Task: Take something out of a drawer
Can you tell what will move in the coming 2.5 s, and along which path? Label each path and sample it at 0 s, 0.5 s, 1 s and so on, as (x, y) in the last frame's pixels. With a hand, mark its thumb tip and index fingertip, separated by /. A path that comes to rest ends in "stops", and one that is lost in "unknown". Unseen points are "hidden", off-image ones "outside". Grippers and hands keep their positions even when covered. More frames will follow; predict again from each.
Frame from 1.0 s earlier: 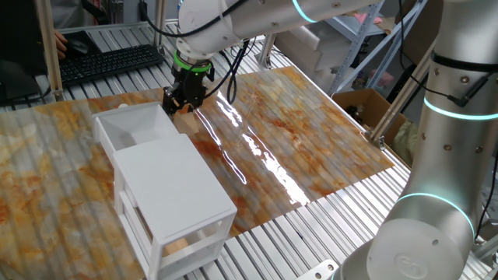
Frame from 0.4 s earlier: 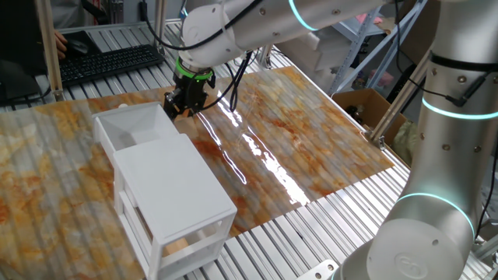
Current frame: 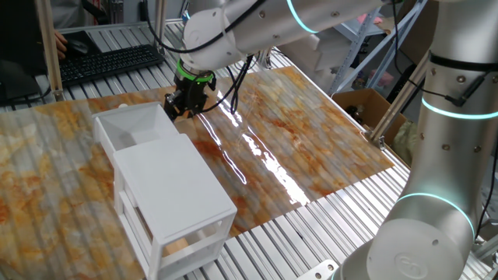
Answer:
human hand: (64, 48)/(66, 42) (64, 48)/(66, 42) (64, 48)/(66, 42) (67, 46)/(70, 41) (84, 33)/(88, 34) (102, 21)/(107, 28)

